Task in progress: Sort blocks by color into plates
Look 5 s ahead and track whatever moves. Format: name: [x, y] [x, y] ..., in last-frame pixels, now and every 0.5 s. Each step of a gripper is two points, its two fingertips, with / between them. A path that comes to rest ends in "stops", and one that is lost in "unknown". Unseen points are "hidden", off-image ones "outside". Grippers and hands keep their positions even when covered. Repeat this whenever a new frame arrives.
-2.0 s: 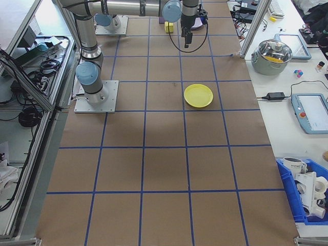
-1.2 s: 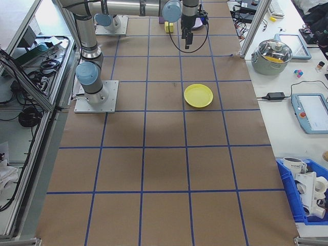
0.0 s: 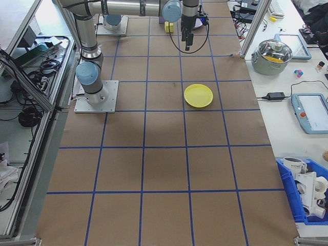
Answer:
purple block: [162, 19] [162, 19] [162, 19] [162, 19] [162, 19] [162, 19] hidden hidden hidden hidden [194, 19]
robot's left gripper: outside/[162, 4] [162, 2]/[164, 9] [164, 7]/[166, 13] [163, 12]/[165, 17] [163, 16]/[163, 19] [164, 16]/[165, 19] [164, 13]/[164, 16] [175, 5]/[175, 8] [190, 8]/[190, 11] [193, 8]/[193, 13] [193, 3]/[193, 9]

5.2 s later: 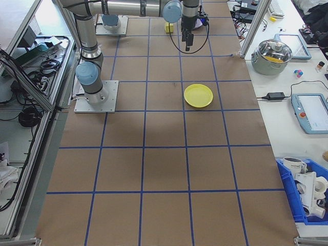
yellow block: [169, 27] [169, 27] [169, 27] [169, 27] [169, 27] [169, 27] [169, 28] [168, 32] [168, 36] [166, 45] [163, 55]
robot's left gripper: [191, 1]/[192, 6] [183, 15]/[184, 22] [176, 16]/[177, 22] [178, 14]/[179, 20] [177, 14]/[180, 20] [171, 19]/[173, 25] [169, 26]/[170, 28] [170, 28]/[171, 30] [169, 34]/[170, 37] [164, 46]/[165, 48] [163, 54]/[164, 59]

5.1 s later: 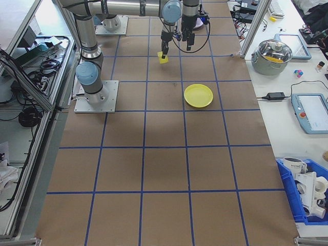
robot's left gripper: [163, 54]/[164, 59] [164, 54]/[166, 60] [172, 33]/[172, 39] outside/[183, 2] outside outside outside outside outside stops
robot's right gripper: [184, 42]/[188, 50] [185, 44]/[189, 52] [185, 44]/[189, 51] [178, 41]/[185, 50] [174, 40]/[182, 47] [165, 49]/[173, 55] [161, 52]/[170, 59] stops

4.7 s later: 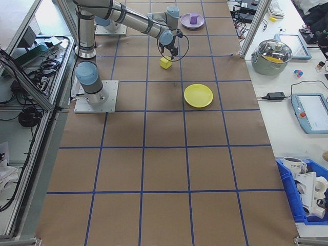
yellow block: [166, 63] [165, 62] [166, 62] [173, 60] [179, 59] [187, 66] [194, 81] [199, 90] [202, 93] stops
robot's right gripper: [164, 53]/[173, 59] [161, 55]/[170, 61] [160, 59]/[167, 64] [166, 61]/[166, 61] [176, 57]/[176, 57] [193, 68]/[193, 68] [199, 84]/[199, 84] [197, 83]/[205, 91] [198, 79]/[206, 87] [192, 62]/[197, 72] [179, 48]/[179, 59]

